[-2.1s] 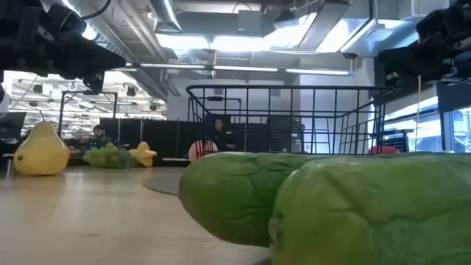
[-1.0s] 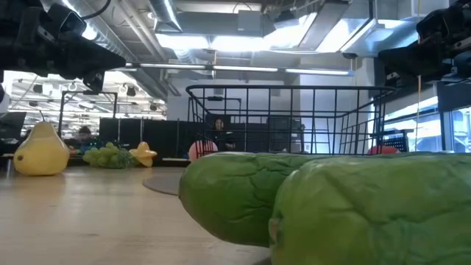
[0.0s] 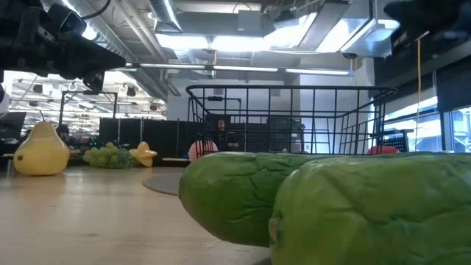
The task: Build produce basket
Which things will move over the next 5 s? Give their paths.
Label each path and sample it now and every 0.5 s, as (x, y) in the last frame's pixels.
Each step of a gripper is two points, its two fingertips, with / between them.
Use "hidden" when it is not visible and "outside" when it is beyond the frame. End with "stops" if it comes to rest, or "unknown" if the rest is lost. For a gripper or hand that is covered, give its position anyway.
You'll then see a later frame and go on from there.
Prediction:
robot's left gripper: (125, 62)/(125, 62) (125, 62)/(125, 62) (125, 62)/(125, 62) (130, 62)/(130, 62) (134, 47)/(134, 47) (152, 48)/(152, 48) (156, 51)/(156, 51) stops
robot's right gripper: (385, 6)/(385, 6) (363, 43)/(363, 43) (347, 74)/(350, 77) (345, 80)/(351, 83) (372, 92)/(379, 93) (381, 97)/(389, 97) (378, 127)/(385, 125) (376, 141)/(382, 139) stops

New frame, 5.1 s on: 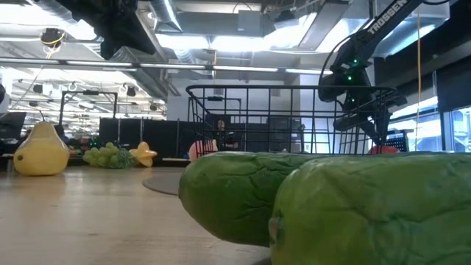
red apple: (383, 160) (383, 160) (383, 160) (383, 160) (382, 160) (382, 160) (381, 160) (378, 160) (374, 160) (372, 160) (377, 160)
robot's right gripper: (377, 143)/(383, 140) (379, 142)/(383, 140) (380, 142)/(383, 141) (380, 141)/(384, 140) (380, 146)/(383, 144) (379, 146)/(381, 145) (380, 146)/(380, 146) (373, 146)/(373, 146) (374, 144)/(374, 144) (373, 135)/(373, 135) (370, 136)/(376, 133)

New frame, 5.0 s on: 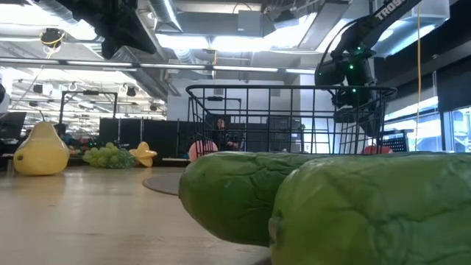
robot's right gripper: (370, 136)/(376, 133) (369, 140)/(375, 137) (370, 142)/(377, 140) (372, 145)/(378, 142) (373, 145)/(375, 144) (376, 148)/(376, 147) (383, 145)/(383, 145) (380, 138)/(381, 138) (367, 138)/(373, 136) (369, 140)/(375, 137) (373, 144)/(379, 141)

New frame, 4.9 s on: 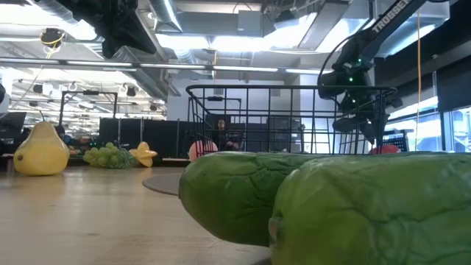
red apple: (385, 160) (385, 160) (385, 160) (385, 160) (385, 160) (386, 148) (358, 112) (313, 68) (300, 72) (305, 106) (313, 132)
robot's left gripper: (157, 50)/(157, 50) (157, 50)/(157, 50) (157, 50)/(157, 50) (157, 50)/(157, 50) (157, 50)/(157, 50) (157, 50)/(157, 50) (157, 50)/(157, 50) (159, 42)/(159, 42) (168, 44)/(168, 44) (171, 45)/(171, 45) (172, 46)/(172, 46)
robot's right gripper: (373, 143)/(378, 141) (374, 144)/(378, 141) (376, 144)/(378, 143) (379, 148)/(381, 147) (379, 147)/(379, 147) (378, 135)/(378, 135) (351, 93)/(351, 93) (306, 50)/(306, 50) (298, 52)/(298, 52) (298, 99)/(298, 99) (305, 116)/(305, 116)

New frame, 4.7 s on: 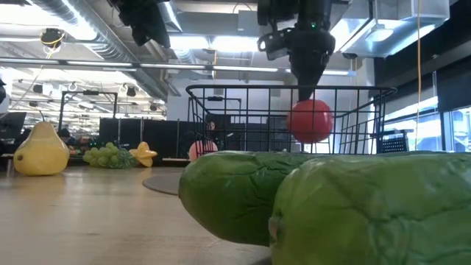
red apple: (310, 121) (316, 139) (317, 147) (318, 150) (317, 155) stops
robot's left gripper: (171, 45)/(171, 45) (172, 46)/(172, 46) (172, 47)/(172, 47) (173, 47)/(173, 47) (174, 45)/(174, 45) (174, 46)/(174, 46) (169, 49)/(169, 49) (141, 69)/(141, 69) (133, 83)/(133, 83) (142, 105)/(142, 105) (145, 123)/(145, 123)
robot's right gripper: (303, 106)/(303, 106) (307, 125)/(307, 125) (307, 131)/(307, 131) (310, 136)/(310, 136) (309, 137)/(308, 137) (317, 130)/(316, 130) (297, 101)/(296, 102) (265, 48)/(264, 50) (269, 10)/(268, 13) (285, 2)/(283, 7) (285, 13)/(282, 18)

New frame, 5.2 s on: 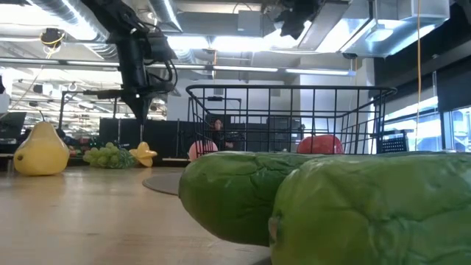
robot's left gripper: (144, 123)/(144, 123) (151, 121)/(151, 121) (145, 122)/(150, 122) (140, 137)/(148, 136) (143, 142)/(151, 142) (142, 139)/(149, 139) (141, 142)/(148, 144) (141, 142)/(148, 143) (143, 142)/(150, 143) (144, 143)/(151, 143) (142, 146)/(149, 147)
robot's right gripper: (282, 31)/(280, 35) (282, 45)/(280, 48) stops

